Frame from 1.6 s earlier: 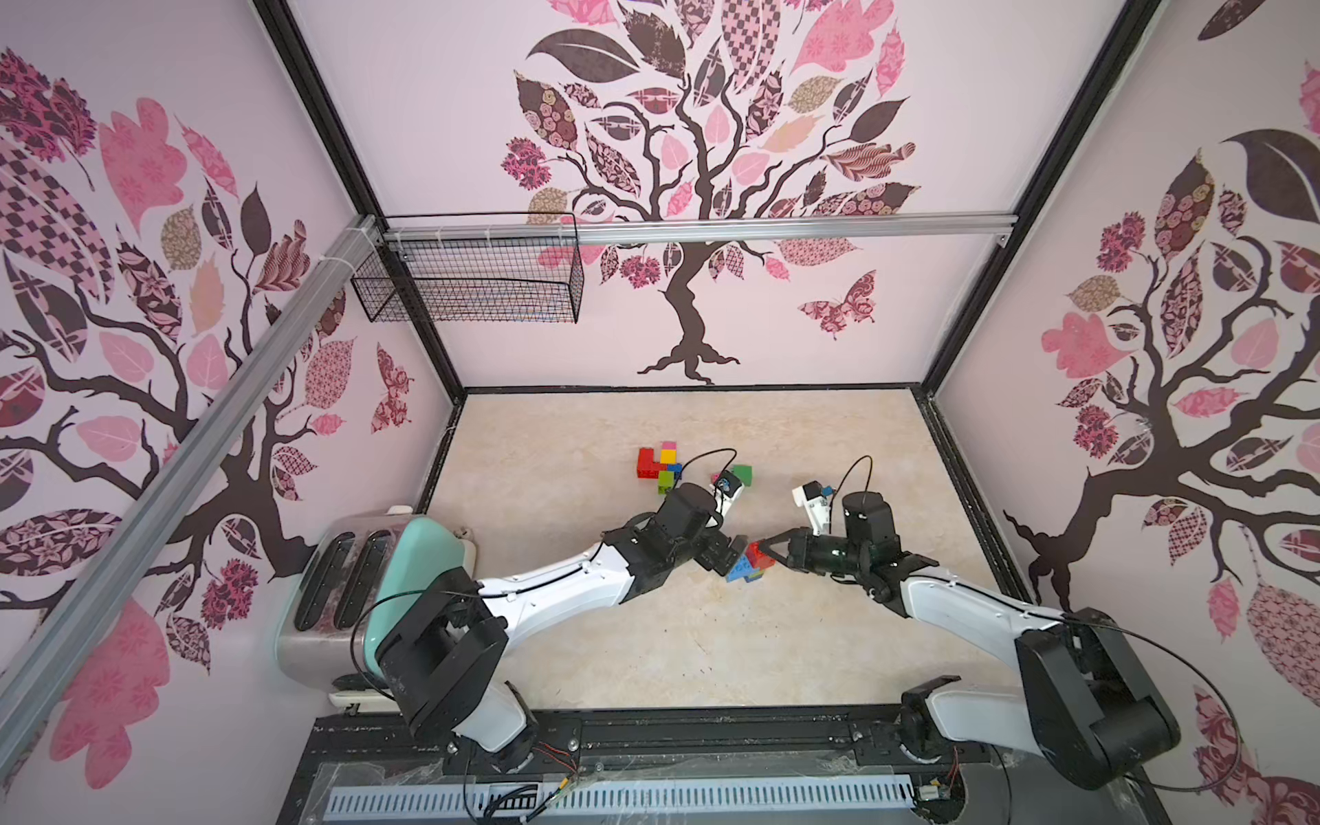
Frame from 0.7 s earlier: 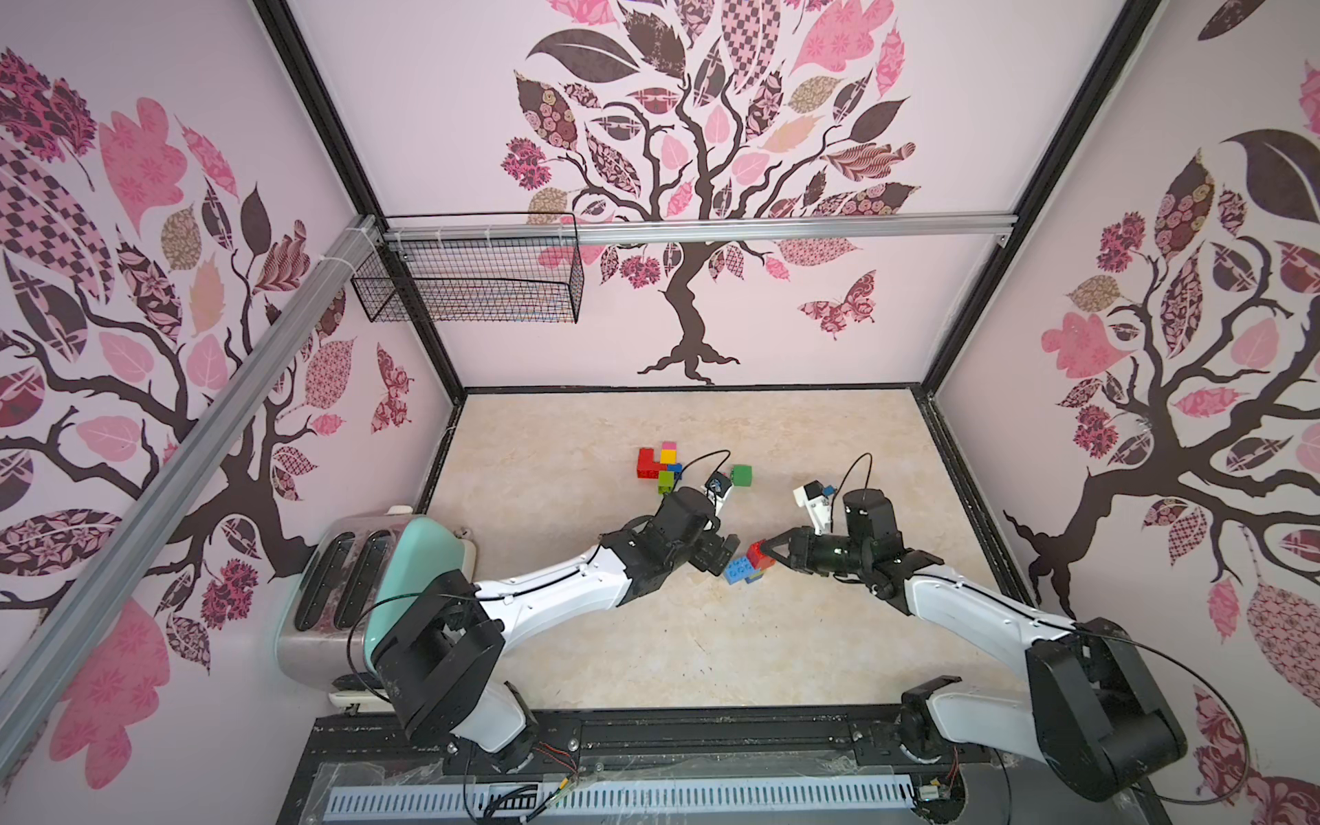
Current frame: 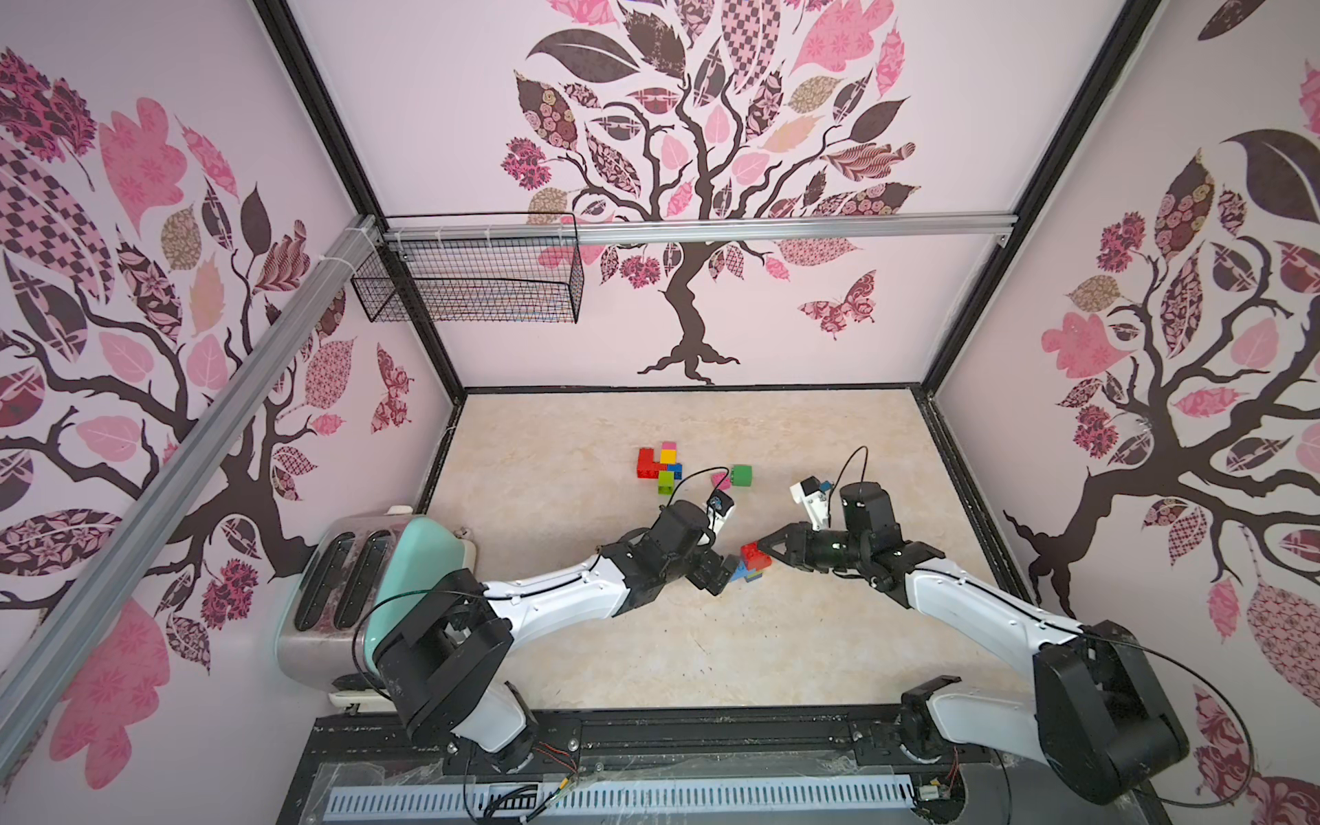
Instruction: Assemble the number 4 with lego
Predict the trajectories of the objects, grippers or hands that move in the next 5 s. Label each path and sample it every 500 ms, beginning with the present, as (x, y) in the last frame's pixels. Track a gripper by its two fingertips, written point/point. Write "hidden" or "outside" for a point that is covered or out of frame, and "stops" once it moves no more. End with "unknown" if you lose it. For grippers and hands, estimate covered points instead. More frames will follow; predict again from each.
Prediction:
robot's left gripper: (697, 526)/(737, 560) (698, 531)/(736, 565) (649, 496)/(698, 517) (601, 511)/(656, 515) (601, 515)/(655, 520) (598, 518)/(651, 524) (597, 519)/(650, 525) (595, 519)/(649, 525) (595, 519)/(648, 525) (594, 521)/(647, 527) (612, 538)/(663, 546)
robot's right gripper: (756, 545)/(762, 548) (753, 533)/(762, 536) (744, 477)/(773, 481) (720, 452)/(749, 451) (716, 471)/(742, 467) (707, 481)/(737, 475) (704, 486)/(733, 482) (704, 481)/(727, 477) (708, 479)/(725, 476) (708, 483)/(725, 480) (729, 484)/(744, 481)

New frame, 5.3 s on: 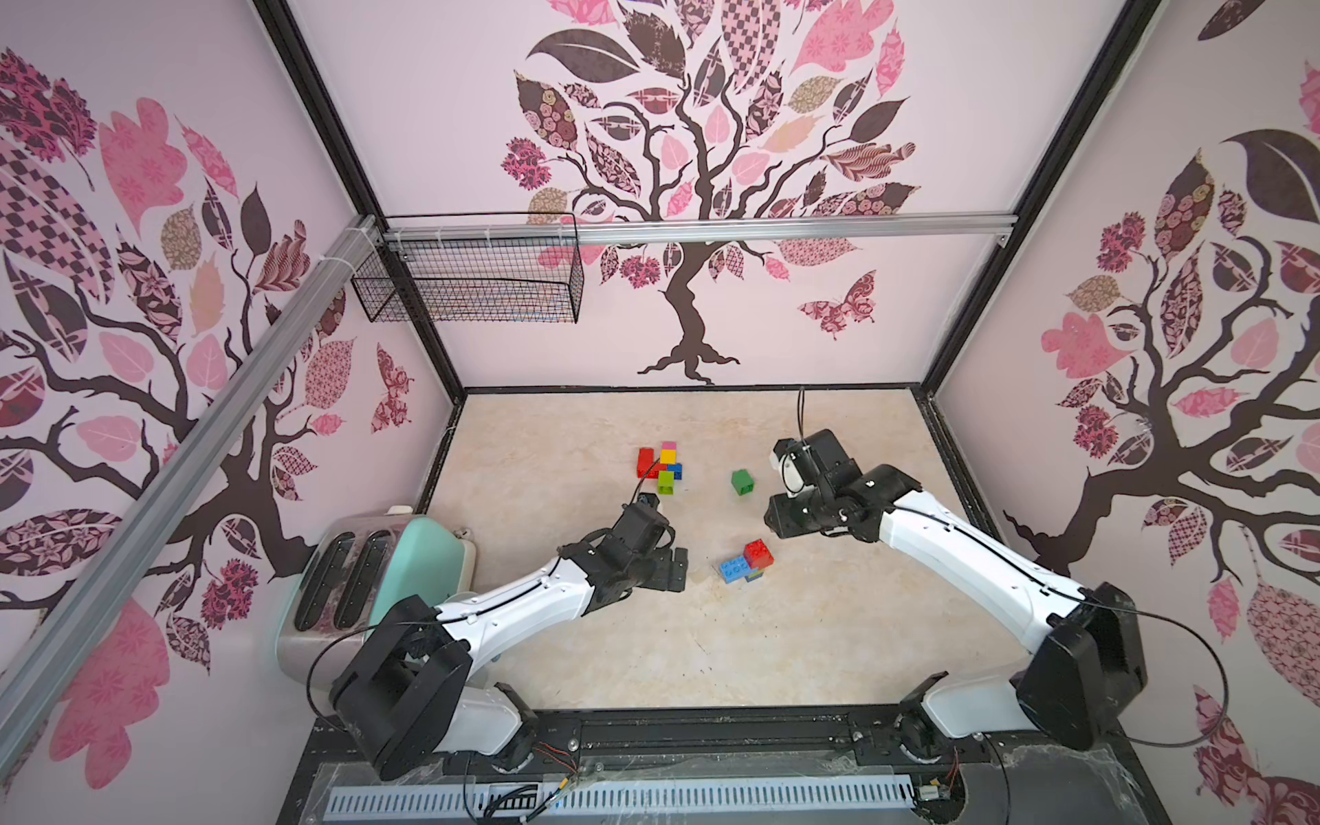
green lego brick: (742, 483) (742, 483) (742, 483) (742, 483) (742, 483) (742, 483) (742, 483) (742, 483) (742, 483) hidden (712, 476)
robot's left gripper: (637, 558)/(685, 565) (653, 563)/(700, 570) (654, 567)/(701, 574) (654, 568)/(701, 575) (656, 567)/(703, 573) (659, 565)/(705, 572) (660, 567)/(706, 573) (657, 560)/(703, 567) (642, 537)/(690, 541) (637, 536)/(684, 539) (656, 506)/(699, 503)
robot's right gripper: (765, 521)/(781, 517) (755, 548)/(771, 543) (749, 547)/(765, 542) (750, 549)/(766, 544) (754, 550)/(771, 547) (753, 546)/(773, 543) (744, 539)/(780, 532) (743, 491)/(781, 486) (727, 485)/(758, 474) (733, 486)/(750, 480) (721, 480)/(733, 470)

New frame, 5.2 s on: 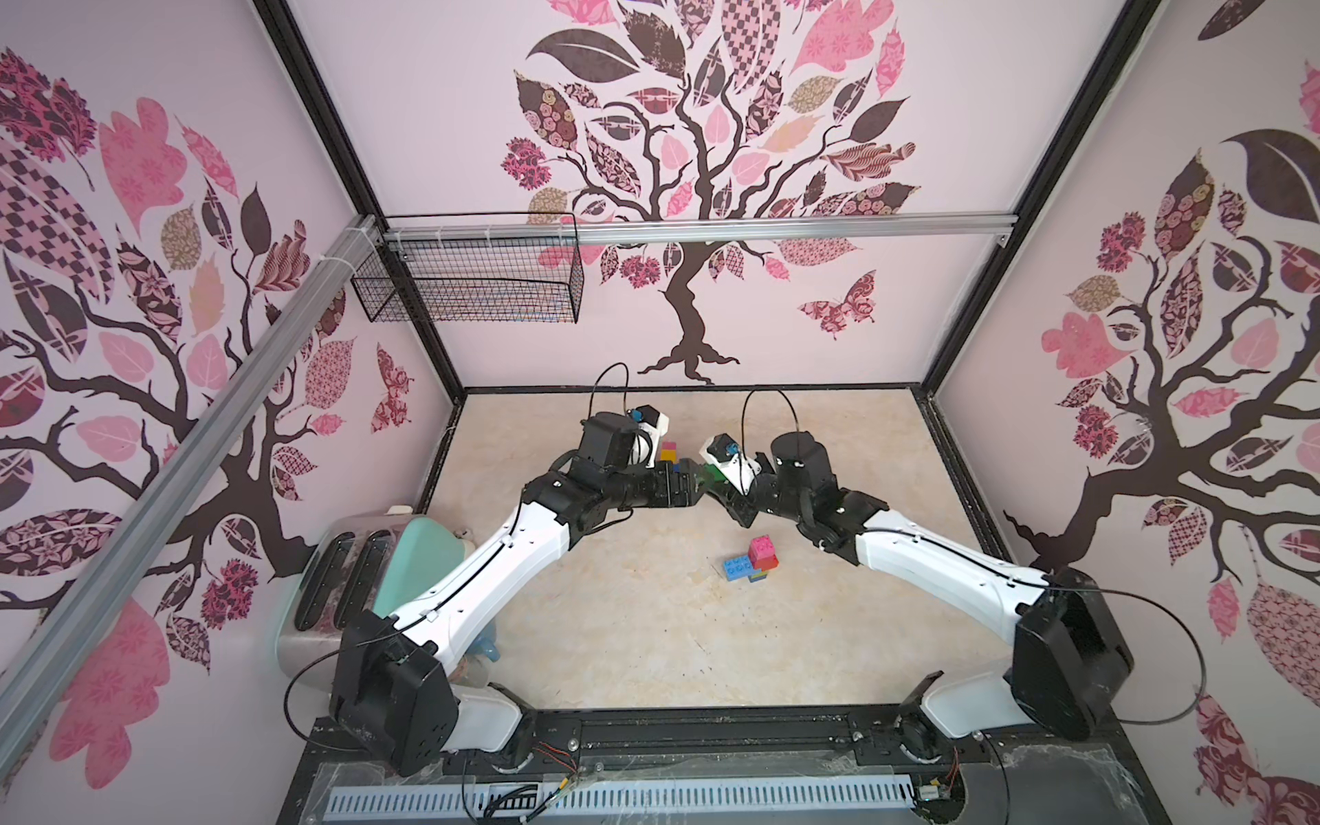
pink lego brick: (761, 547) (761, 547) (761, 547) (761, 547) (761, 547) (761, 547) (761, 547) (761, 547) (761, 545) (754, 539) (738, 532)
green lego brick: (712, 476) (699, 491) (695, 491) hidden hidden (683, 580) (684, 579) (681, 571) (674, 557) (668, 542) (666, 526)
robot's left gripper: (671, 482)/(712, 480) (696, 496)/(716, 494) (681, 498)/(693, 500) (678, 577)/(690, 585) (663, 574)/(695, 599) (672, 565)/(699, 590) (680, 569)/(697, 586) (681, 567)/(691, 577) (673, 546)/(685, 554) (666, 539)/(679, 546) (664, 520)/(677, 526)
robot's right gripper: (702, 485)/(711, 470) (691, 504)/(698, 486) (704, 518)/(725, 481) (779, 481)/(831, 469) (787, 487)/(839, 477) (788, 491)/(840, 481) (788, 490)/(840, 481) (762, 523)/(807, 509) (745, 553)/(772, 543) (745, 547)/(760, 540) (727, 540)/(741, 531)

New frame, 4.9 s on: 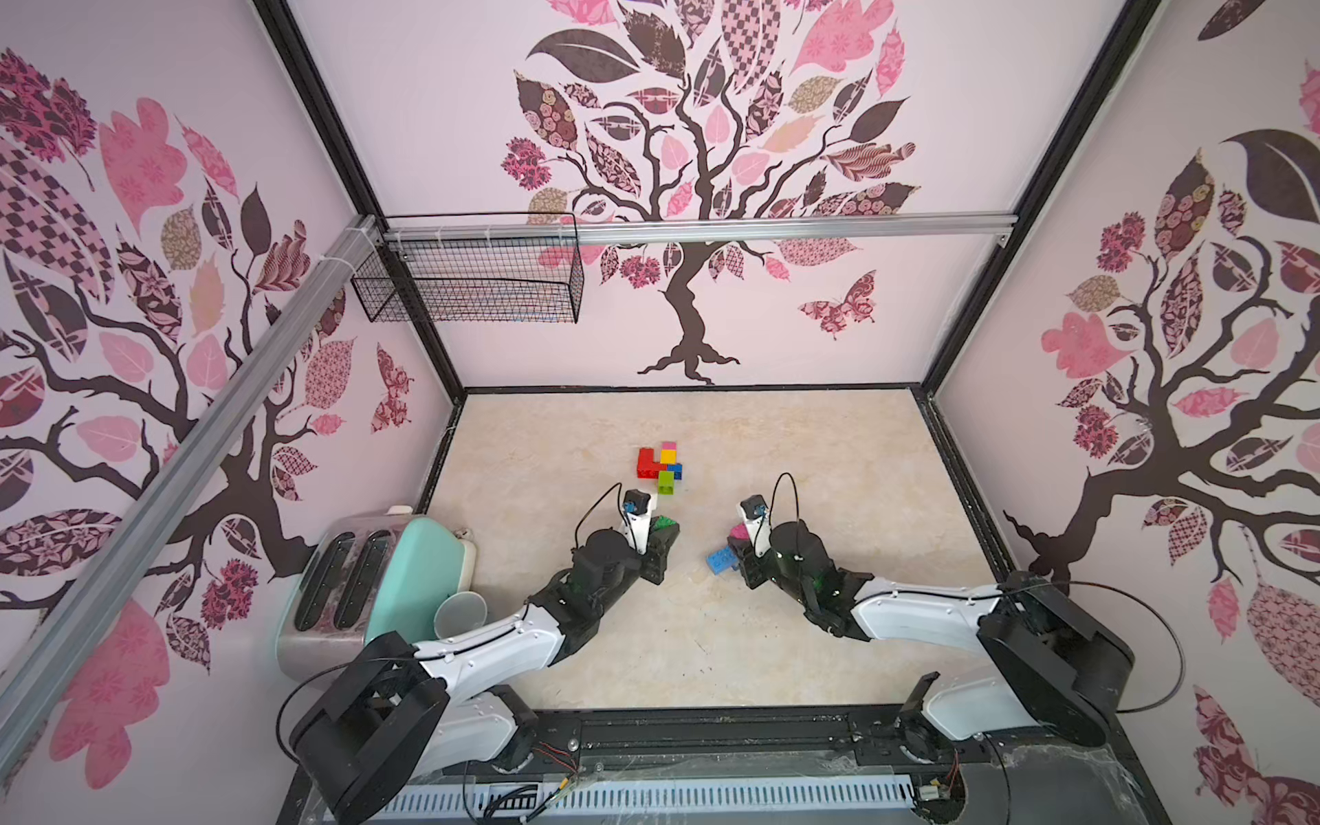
green lego brick: (664, 526) (678, 530) (693, 536) (706, 541) (712, 543) stops
robot's left gripper: (662, 521)/(675, 527) (671, 521)/(683, 527) (690, 517)/(702, 524) (710, 534)/(720, 544) (713, 536)/(723, 545) (709, 544)/(720, 553) stops

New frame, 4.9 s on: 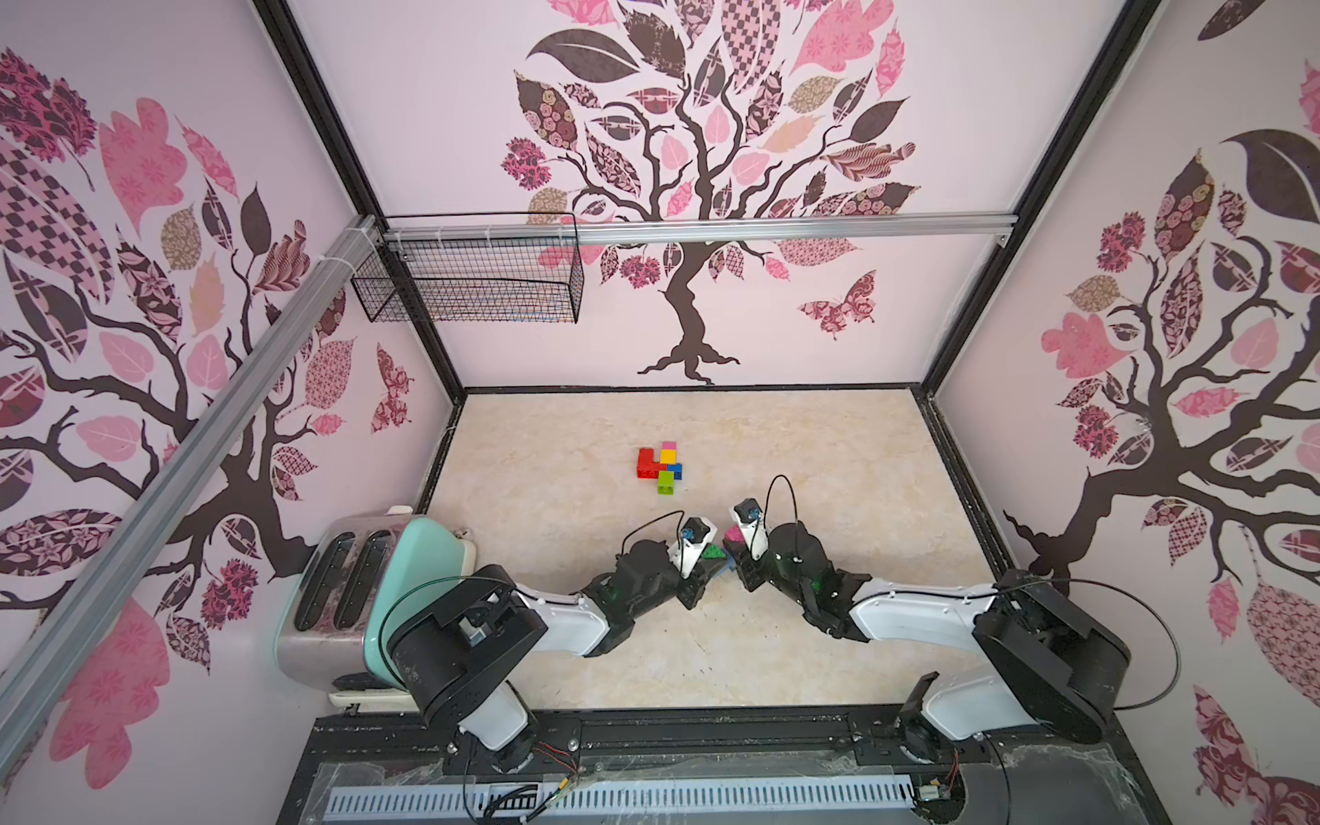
robot's right gripper: (725, 543)/(738, 534) (725, 543)/(739, 534) (724, 544)/(738, 534) (725, 544)/(739, 534) (728, 543)/(742, 535) (727, 541)/(742, 533) (728, 541)/(742, 533) (728, 540)/(743, 532) (728, 540)/(743, 532) (735, 555)/(780, 532) (815, 499)/(864, 504)

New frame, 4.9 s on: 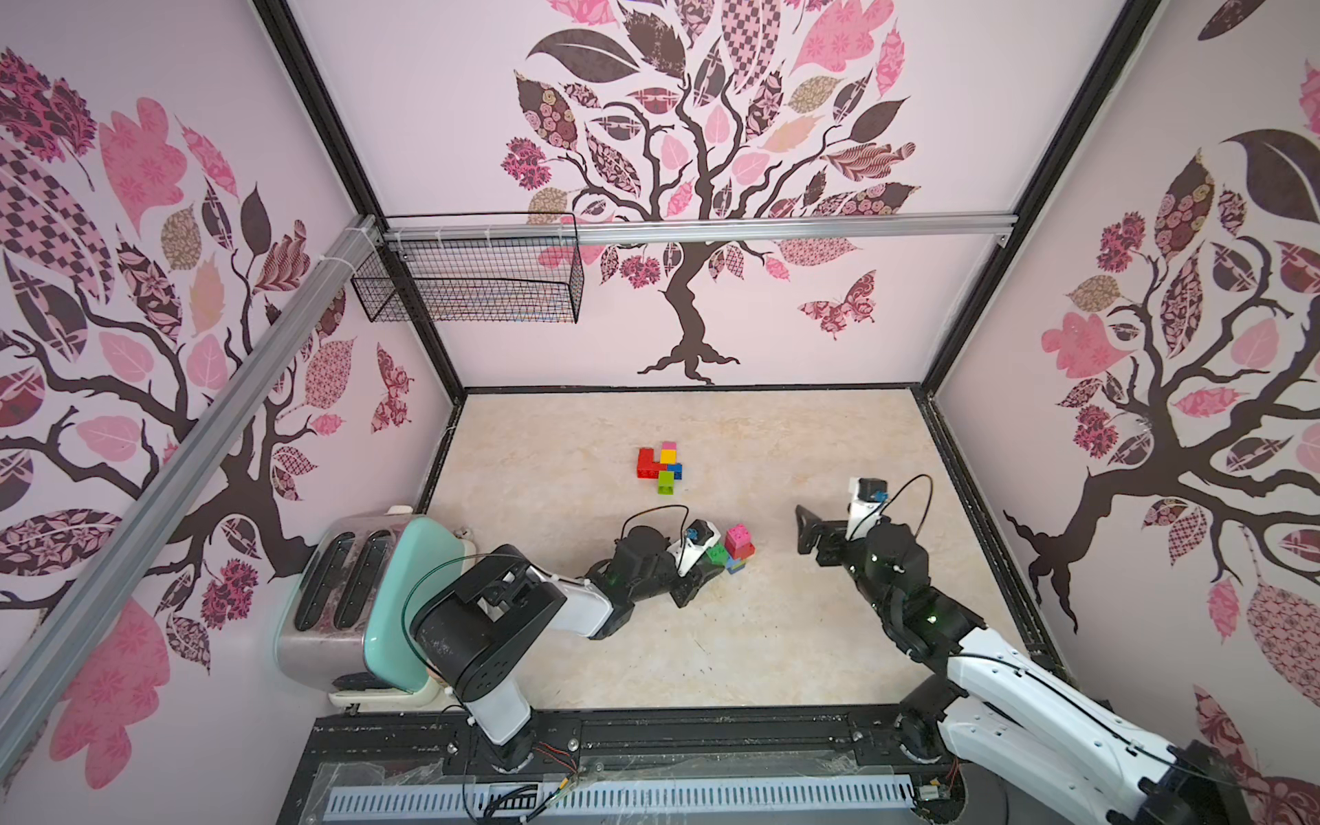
blue and red lego assembly: (732, 555) (732, 525) (759, 483) (751, 485) (753, 485) (756, 480) (753, 479) stops
pink lego brick: (738, 536) (738, 502) (763, 452) (742, 452) (736, 456) (740, 452) stops
green lego brick: (716, 555) (716, 522) (745, 470) (732, 466) (726, 470) hidden hidden hidden (724, 460) stops
robot's left gripper: (712, 554)/(721, 567) (711, 525)/(722, 537) (740, 479)/(752, 486) (732, 480)/(743, 477) (731, 481)/(740, 473) (737, 477)/(744, 468) (733, 477)/(743, 464) (727, 476)/(740, 462) (719, 468)/(736, 455) (684, 445)/(725, 436) (508, 467)/(560, 455)
robot's right gripper: (797, 508)/(847, 507) (843, 478)/(887, 498) (879, 469)/(905, 501) (860, 485)/(881, 514) (846, 489)/(867, 516) (845, 491)/(867, 518) (844, 492)/(866, 519) (844, 494)/(866, 520) (845, 497)/(869, 524) (888, 487)/(926, 520) (879, 491)/(926, 513)

